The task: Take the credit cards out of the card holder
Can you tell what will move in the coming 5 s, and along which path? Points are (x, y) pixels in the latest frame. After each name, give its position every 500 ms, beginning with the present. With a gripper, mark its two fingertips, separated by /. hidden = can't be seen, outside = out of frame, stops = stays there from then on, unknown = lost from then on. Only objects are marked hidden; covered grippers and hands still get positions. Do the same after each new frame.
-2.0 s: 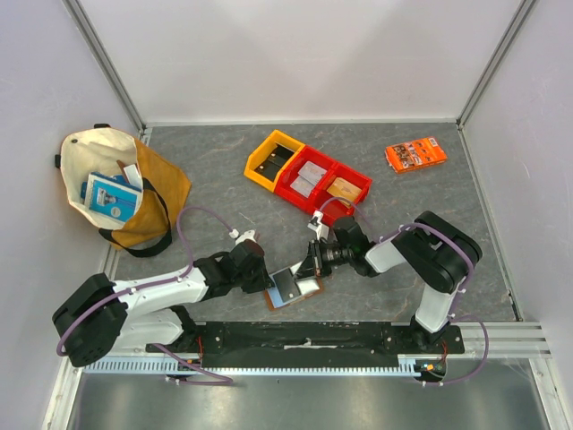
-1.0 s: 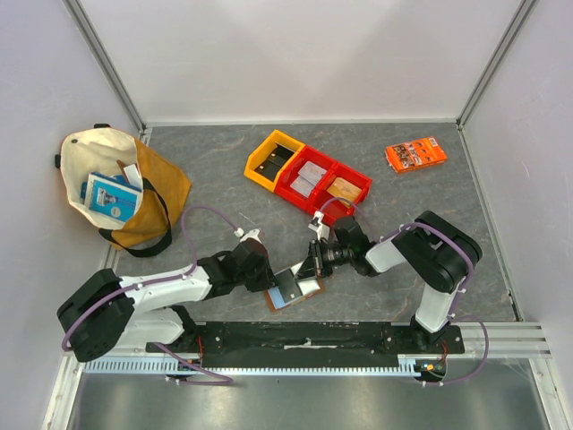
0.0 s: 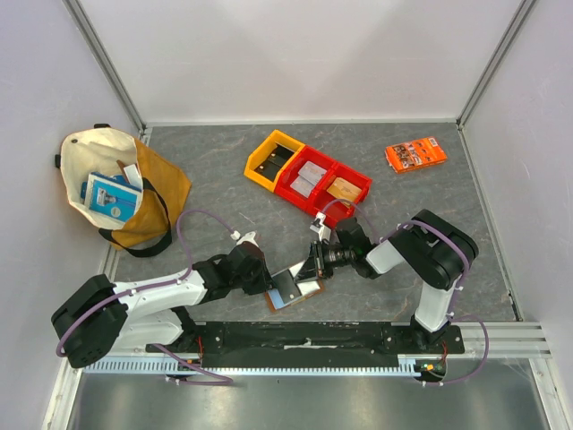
black credit card: (286, 286) (286, 286) (292, 283) (294, 283) (294, 283) (293, 283) (292, 282) (302, 274) (311, 254) (317, 236) (314, 236)
robot's left gripper: (276, 286)/(276, 286) (277, 286)/(277, 286) (277, 286)/(277, 286) (278, 285)/(280, 284) (282, 284)/(282, 284) (279, 287)/(279, 287) (279, 287)/(279, 287) (279, 287)/(279, 287) (272, 278)/(287, 275) (292, 248)/(305, 249) (312, 248)/(312, 248)
robot's right gripper: (295, 280)/(295, 280) (295, 281)/(295, 281) (301, 278)/(301, 278) (302, 279)/(302, 279) (302, 278)/(302, 278) (301, 277)/(302, 278) (298, 278)/(298, 278) (308, 270)/(308, 270) (316, 248)/(316, 248) (325, 233)/(325, 233) (322, 234)/(322, 234)

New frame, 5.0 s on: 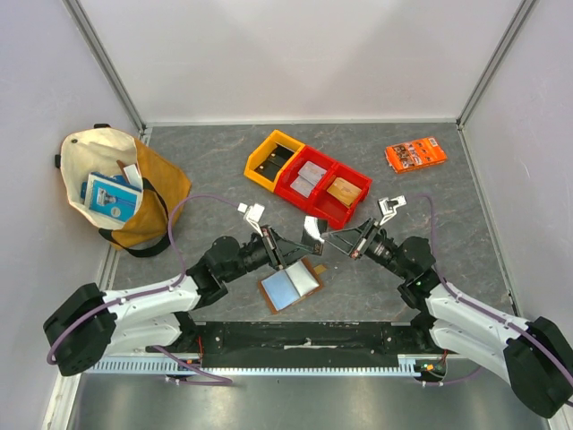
black credit card: (314, 236) (310, 237) (302, 260) (298, 272) (293, 264) (303, 229) (302, 219) (295, 214) (280, 191) (264, 168) (269, 162)
robot's left gripper: (310, 248)/(312, 248) (305, 247)/(305, 247) (290, 269)/(290, 269) (284, 278)/(284, 278) (279, 259)/(283, 274) (261, 231)/(277, 244) (288, 228)/(295, 231) (295, 223)/(295, 223) (278, 213)/(278, 213) (257, 177)/(257, 177) (269, 158)/(269, 158)
robot's right gripper: (322, 234)/(322, 234) (320, 231)/(327, 225) (318, 252)/(320, 229) (306, 267)/(305, 259) (304, 261)/(304, 261) (317, 230)/(317, 230) (314, 226)/(314, 226) (312, 224)/(312, 224) (317, 226)/(323, 224) (346, 219)/(366, 215) (359, 221)/(386, 216)

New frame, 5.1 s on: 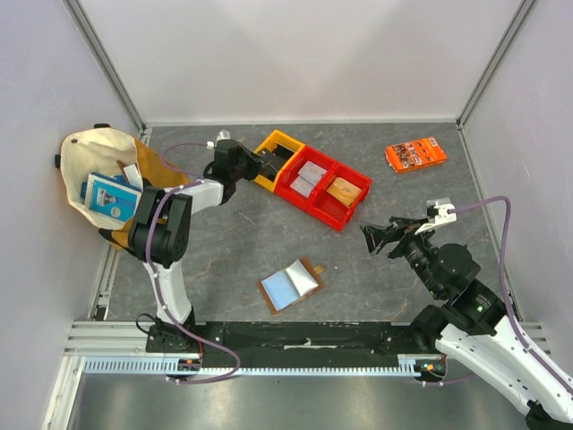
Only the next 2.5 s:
robot's left gripper: (270, 161)/(270, 161) (271, 168)/(271, 168) (260, 176)/(272, 159) (219, 170)/(241, 156) (161, 213)/(189, 205) (148, 222)/(176, 214)
robot's right gripper: (362, 222)/(388, 216) (369, 222)/(397, 216) (376, 218)/(406, 214) (423, 215)/(454, 219) (447, 218)/(481, 226) (443, 220)/(478, 229)

